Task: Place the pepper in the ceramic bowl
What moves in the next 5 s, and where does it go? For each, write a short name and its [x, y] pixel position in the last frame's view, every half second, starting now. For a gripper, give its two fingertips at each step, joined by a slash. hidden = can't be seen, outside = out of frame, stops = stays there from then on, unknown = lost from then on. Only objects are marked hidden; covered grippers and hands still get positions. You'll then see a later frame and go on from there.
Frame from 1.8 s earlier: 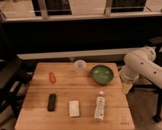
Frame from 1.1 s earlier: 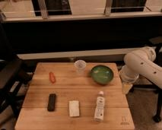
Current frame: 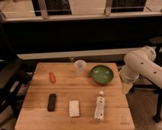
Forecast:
robot's right gripper: [124, 93]/[120, 75] [121, 92]/[115, 73] [111, 88]/[102, 71] [101, 83]/[90, 68] [95, 80]/[83, 67] [90, 78]/[77, 67] [85, 77]/[71, 67] [81, 77]/[66, 67] [75, 76]/[60, 68] [72, 76]/[56, 69] [69, 75]/[54, 70]

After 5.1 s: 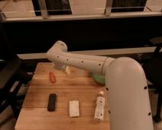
robot's right gripper: [69, 75]/[54, 70] [68, 75]/[52, 71] [67, 75]/[52, 72] [66, 76]/[51, 74] [65, 78]/[50, 75] [64, 79]/[49, 76] stops

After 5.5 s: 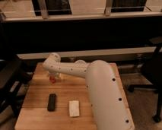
red pepper: [52, 77] [53, 77] [54, 78] [54, 78] [55, 78] [56, 78] [57, 78] [57, 77] [58, 77] [59, 77] [60, 76]
robot's right gripper: [62, 79]/[49, 76] [61, 79]/[50, 76] [57, 77]/[54, 77] [57, 77]/[55, 76] [57, 76]/[56, 76] [58, 77]/[57, 76] [59, 77]/[57, 76] [59, 77]/[58, 76] [60, 76]/[58, 76] [61, 76]/[59, 76] [62, 76]/[60, 75]

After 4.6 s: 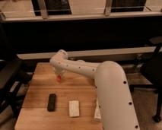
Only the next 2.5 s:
red pepper: [59, 77] [60, 76] [61, 76] [65, 74] [69, 73] [72, 72]
robot's right gripper: [61, 76]/[59, 76] [62, 76]/[60, 75] [63, 75]/[61, 75] [64, 75]/[63, 74] [70, 74]/[69, 73] [75, 72]/[74, 71]

